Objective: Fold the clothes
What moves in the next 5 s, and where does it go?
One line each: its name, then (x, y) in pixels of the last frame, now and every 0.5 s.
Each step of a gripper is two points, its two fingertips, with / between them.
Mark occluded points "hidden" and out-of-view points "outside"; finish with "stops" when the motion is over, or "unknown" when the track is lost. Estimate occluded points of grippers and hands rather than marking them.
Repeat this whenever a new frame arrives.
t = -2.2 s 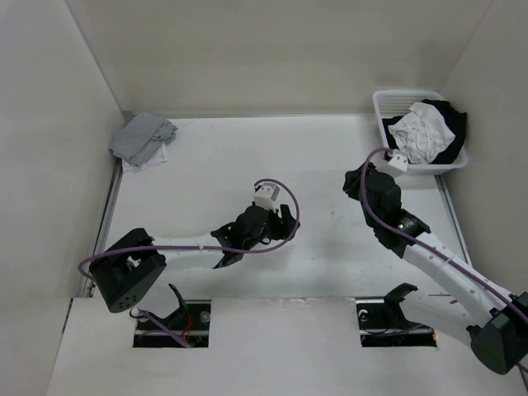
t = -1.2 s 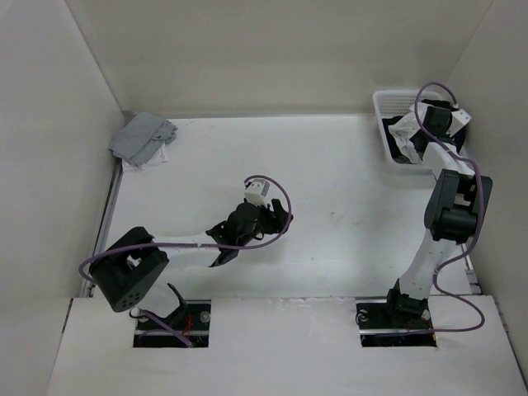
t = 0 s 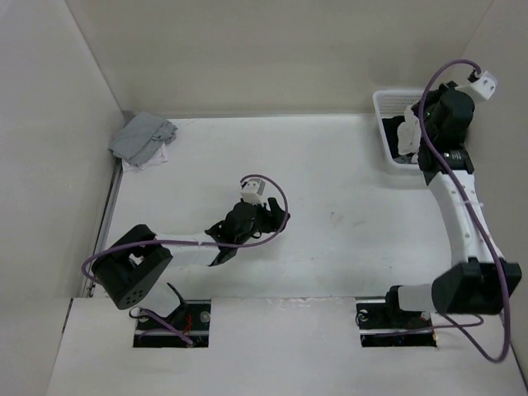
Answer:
white tank top: (417, 132) (369, 164) (322, 195) (275, 227) (270, 227) (269, 224) (268, 221) (270, 205) (269, 184) (272, 200) (276, 227)
robot's left gripper: (272, 212)/(289, 213) (245, 189)/(261, 187) (231, 204)/(247, 200) (228, 221)/(239, 219) (235, 238)/(246, 237) (243, 238)/(248, 238) (238, 232)/(240, 231) (230, 221)/(233, 221) (231, 135)/(233, 134) (220, 169)/(223, 167) (215, 226)/(224, 223)
robot's right gripper: (427, 88)/(427, 88) (407, 65)/(407, 65) (279, 141)/(288, 144) (277, 238)/(281, 238) (280, 287)/(288, 286) (281, 293)/(282, 293) (286, 271)/(286, 271) (316, 217)/(316, 217) (314, 154)/(314, 154) (304, 227)/(304, 227) (313, 248)/(319, 250)

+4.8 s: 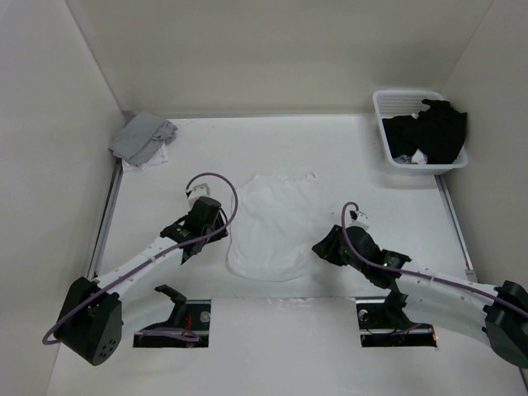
white tank top: (276, 227) (276, 227) (276, 227) (276, 227) (276, 225) (273, 224) (268, 220) (267, 218) (272, 233) (271, 232) (269, 229)
robot's left gripper: (216, 231)/(225, 228) (236, 262)/(240, 262) (227, 266)/(235, 267) (234, 265)/(241, 266) (234, 265)/(237, 265) (222, 237)/(224, 236) (219, 226)/(221, 225) (205, 202)/(207, 201) (207, 208)/(209, 207) (206, 201)/(208, 200) (207, 223)/(209, 222)
robot's right gripper: (313, 247)/(320, 250) (320, 247)/(321, 248) (318, 250)/(320, 250) (316, 249)/(317, 250) (314, 248)/(319, 249) (313, 255)/(323, 257) (306, 238)/(306, 238) (305, 231)/(305, 231) (314, 212)/(314, 212) (308, 205)/(308, 205) (316, 229)/(316, 229)

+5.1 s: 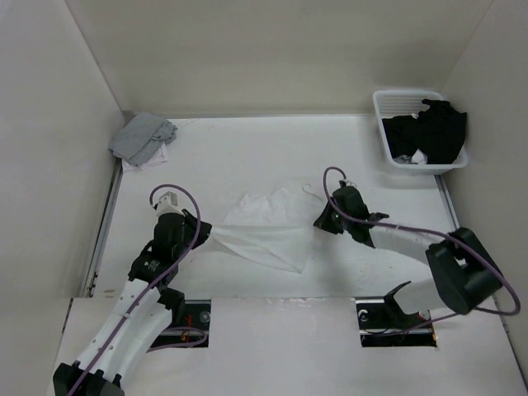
white tank top: (269, 229) (271, 229) (271, 229) (271, 229) (272, 200) (265, 212) (259, 131) (260, 140) (263, 212) (265, 218) (266, 205)
robot's left gripper: (207, 225)/(209, 224) (211, 229)/(213, 228) (214, 228)/(216, 227) (214, 225)/(216, 224) (185, 160)/(187, 159) (203, 150)/(204, 148) (190, 87)/(190, 85) (210, 177)/(211, 175) (210, 228)/(211, 226) (207, 196)/(208, 194) (221, 172)/(224, 167)
robot's right gripper: (315, 223)/(315, 223) (302, 247)/(303, 247) (300, 268)/(306, 269) (303, 255)/(303, 255) (360, 195)/(360, 195) (334, 160)/(334, 160) (319, 79)/(319, 79) (317, 191)/(317, 191) (310, 256)/(310, 256) (320, 210)/(320, 210) (319, 186)/(323, 189)

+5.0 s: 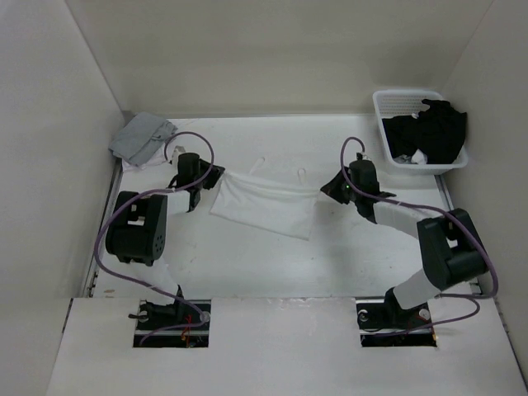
white tank top: (266, 204) (266, 204) (266, 204) (266, 204) (266, 205) (265, 217) (252, 254) (265, 237) (268, 223) (269, 231) (269, 233)
robot's left gripper: (221, 171)/(223, 168) (202, 186)/(208, 179) (205, 219)/(211, 213) (208, 214)/(211, 211) (211, 211)/(213, 209) (204, 199)/(206, 198) (192, 214)/(194, 213) (209, 206)/(211, 204) (212, 201)/(213, 199) (209, 235)/(211, 234) (213, 236)/(218, 232)
robot's right gripper: (322, 189)/(322, 189) (311, 212)/(311, 212) (306, 239)/(314, 241) (305, 234)/(308, 235) (306, 235)/(307, 235) (307, 241)/(307, 241) (318, 242)/(318, 242) (322, 207)/(322, 207) (323, 211)/(323, 211) (324, 237)/(324, 237) (322, 233)/(332, 238)

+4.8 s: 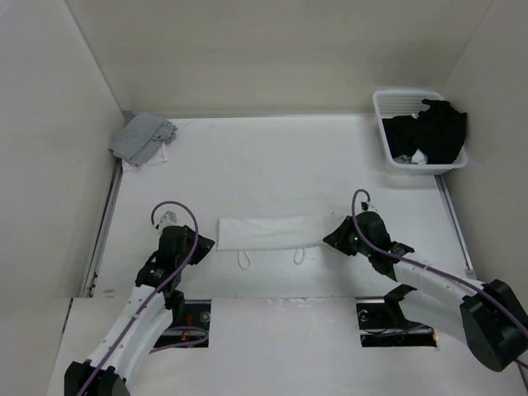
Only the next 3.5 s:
white tank top: (271, 233) (267, 233) (263, 232) (263, 232) (287, 230) (282, 229) (276, 230) (276, 230)
robot's left gripper: (209, 244)/(212, 241) (235, 232)/(241, 229) (217, 223)/(221, 219) (220, 217)/(225, 213) (236, 218)/(242, 215) (235, 213)/(241, 210) (228, 211)/(234, 208) (231, 221)/(240, 217)
robot's right gripper: (324, 239)/(327, 240) (317, 230)/(330, 235) (312, 227)/(316, 229) (307, 228)/(307, 228) (327, 217)/(327, 217) (288, 216)/(288, 216) (253, 224)/(266, 225) (315, 215)/(315, 215)

